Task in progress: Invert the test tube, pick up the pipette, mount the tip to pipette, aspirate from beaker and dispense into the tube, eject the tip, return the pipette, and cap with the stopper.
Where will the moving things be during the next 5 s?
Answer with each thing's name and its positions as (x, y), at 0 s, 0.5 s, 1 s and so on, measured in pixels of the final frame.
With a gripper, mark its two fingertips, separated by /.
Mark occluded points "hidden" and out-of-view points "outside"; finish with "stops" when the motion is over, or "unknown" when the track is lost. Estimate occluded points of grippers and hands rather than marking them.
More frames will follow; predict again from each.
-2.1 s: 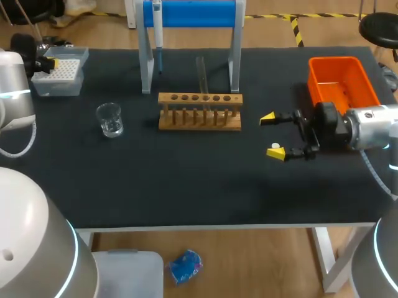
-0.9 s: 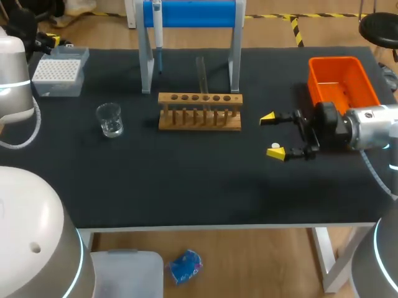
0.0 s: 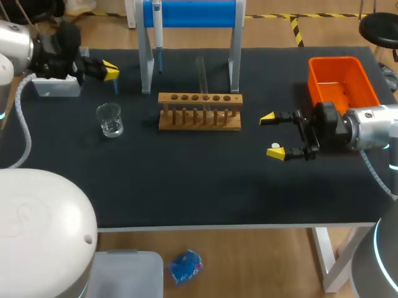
translucent blue pipette tip: (115, 82) (159, 102) (165, 105) (193, 113) (212, 121) (220, 124) (222, 126) (221, 127) (221, 128) (243, 137) (265, 143)
robot's left gripper: (117, 71)/(118, 72) (161, 92)/(161, 94) (166, 94)/(167, 96) (199, 101)/(199, 103) (216, 110)/(216, 112) (225, 114)/(226, 116) (226, 115)/(226, 117) (226, 117)/(226, 119) (226, 104)/(229, 114) (187, 50)/(200, 78) (166, 37)/(181, 60)
robot's right gripper: (264, 151)/(258, 124) (264, 151)/(258, 124) (264, 151)/(257, 124) (247, 147)/(240, 121) (230, 144)/(224, 118) (218, 136)/(214, 120) (214, 132)/(211, 122) (212, 129)/(212, 127) (212, 131)/(212, 130) (230, 139)/(229, 137) (256, 146)/(255, 144)

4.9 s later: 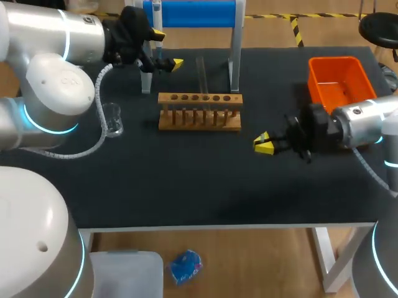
white and blue pipette: (158, 32) (158, 32) (158, 32) (158, 32) (158, 32) (158, 32) (158, 32) (158, 32) (158, 32) (158, 32) (157, 20)
robot's left gripper: (166, 37)/(181, 60) (166, 37)/(181, 60) (143, 25)/(166, 41) (140, 21)/(167, 31) (147, 19)/(163, 23) (150, 18)/(162, 21) (151, 18)/(163, 21) (151, 18)/(164, 20) (152, 18)/(163, 20) (154, 20)/(162, 21) (152, 9)/(160, 10)

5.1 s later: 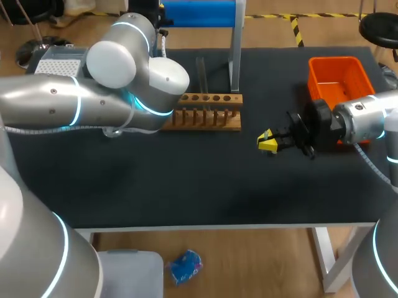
translucent blue pipette tip: (264, 143) (264, 143) (264, 143) (264, 143) (264, 143) (264, 143) (264, 143) (264, 143) (264, 143) (246, 142) (231, 135)
white and blue pipette: (157, 17) (162, 13) (167, 9) (182, 28) (196, 48) (207, 60) (214, 67) (221, 74) (224, 71) stops
robot's left gripper: (152, 5)/(160, 6) outside outside (197, 15)/(203, 20) (210, 42)/(214, 50) (205, 45)/(205, 53) (218, 57)/(218, 65) (227, 62)/(228, 70) (231, 58)/(232, 66) stops
robot's right gripper: (256, 145)/(255, 143) (256, 145)/(255, 143) (256, 145)/(255, 143) (256, 145)/(255, 143) (256, 145)/(255, 143) (256, 145)/(255, 143) (256, 145)/(255, 143) (256, 145)/(255, 143) (256, 145)/(255, 143) (241, 145)/(240, 144) (221, 138)/(220, 136)

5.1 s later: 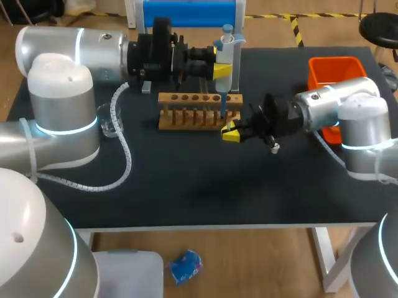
translucent blue pipette tip: (229, 133) (225, 129) (223, 127) stops
robot's right gripper: (220, 137)/(219, 135) (216, 132)/(215, 130) (214, 129)/(213, 127) stops

